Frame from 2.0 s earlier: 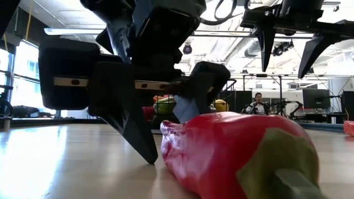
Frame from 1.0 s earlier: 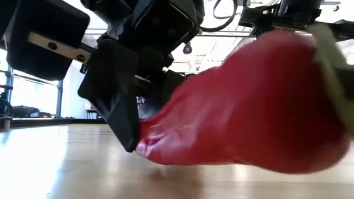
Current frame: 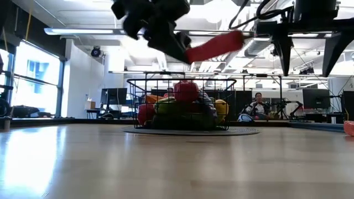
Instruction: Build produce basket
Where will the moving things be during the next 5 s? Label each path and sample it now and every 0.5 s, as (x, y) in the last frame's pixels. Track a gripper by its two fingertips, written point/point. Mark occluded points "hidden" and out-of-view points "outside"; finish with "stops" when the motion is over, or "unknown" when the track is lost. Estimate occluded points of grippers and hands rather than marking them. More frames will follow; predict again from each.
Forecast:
red chili pepper: (216, 47) (194, 59) (187, 73) (184, 86) (182, 95) stops
pink-red produce piece: (351, 128) (351, 128) (351, 128) (351, 128) (351, 128) (347, 128) (326, 118) (289, 92) (247, 49) (221, 51) (214, 67)
robot's left gripper: (190, 66)/(187, 64) (177, 63)/(177, 63) (168, 72)/(168, 72) (165, 72)/(167, 73) (161, 73)/(162, 75) (162, 64)/(164, 66) (165, 53)/(168, 55) (165, 54)/(167, 54) (161, 44)/(164, 40) (141, 38)/(144, 33) (124, 42)/(126, 35)
robot's right gripper: (287, 77)/(321, 77) (304, 85)/(341, 81) (329, 95)/outside (342, 121)/outside (349, 142)/outside (353, 143)/outside (347, 136)/(347, 136) (294, 101)/(294, 101) (250, 58)/(250, 58) (224, 57)/(225, 58) (207, 74)/(208, 74)

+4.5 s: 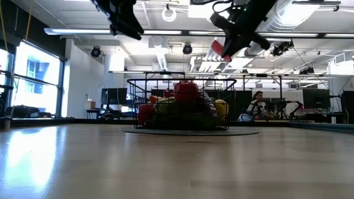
pink-red produce piece: (221, 51) (214, 67) (206, 84) (205, 94) stops
robot's left gripper: (141, 38)/(144, 33) (124, 42)/(126, 35) (112, 39)/(111, 29) (97, 34)/(92, 20) (81, 34)/(72, 18) (86, 52)/(77, 37) (89, 48)/(79, 32) stops
robot's right gripper: (224, 57)/(225, 58) (207, 74)/(208, 74) (198, 72)/(203, 76) (191, 62)/(200, 69) (182, 43)/(191, 51) (178, 24)/(186, 34) outside/(204, 5) (242, 6)/(244, 14) (257, 39)/(255, 47) (267, 62)/(265, 70) (270, 62)/(268, 70)

